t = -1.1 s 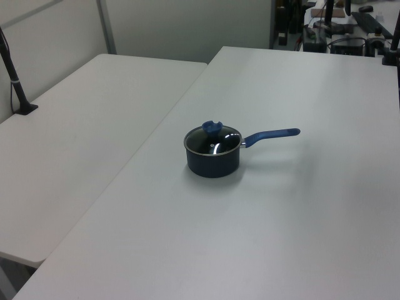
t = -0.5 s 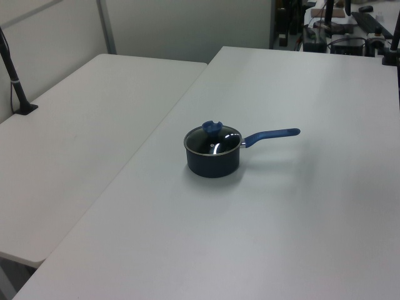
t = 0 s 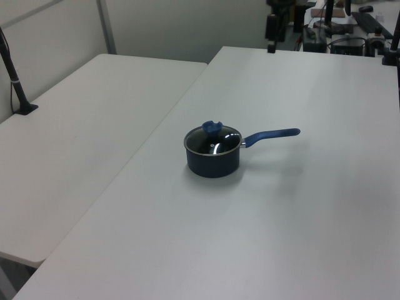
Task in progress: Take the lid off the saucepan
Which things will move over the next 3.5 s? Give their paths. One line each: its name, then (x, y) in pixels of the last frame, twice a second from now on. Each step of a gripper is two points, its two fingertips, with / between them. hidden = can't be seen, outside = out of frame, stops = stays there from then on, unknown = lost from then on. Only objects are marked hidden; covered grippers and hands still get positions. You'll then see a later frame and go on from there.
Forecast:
glass lid with blue knob: (212, 139) (212, 139) (212, 139) (212, 139) (214, 135) (234, 108) (275, 118) (280, 130)
gripper: (281, 42)/(272, 53) (246, 73)/(239, 84) (222, 113)/(214, 126) (218, 125)/(208, 137) (214, 128)/(207, 136) (239, 97)/(232, 104) (276, 110)/(272, 119) (284, 122)/(280, 133)

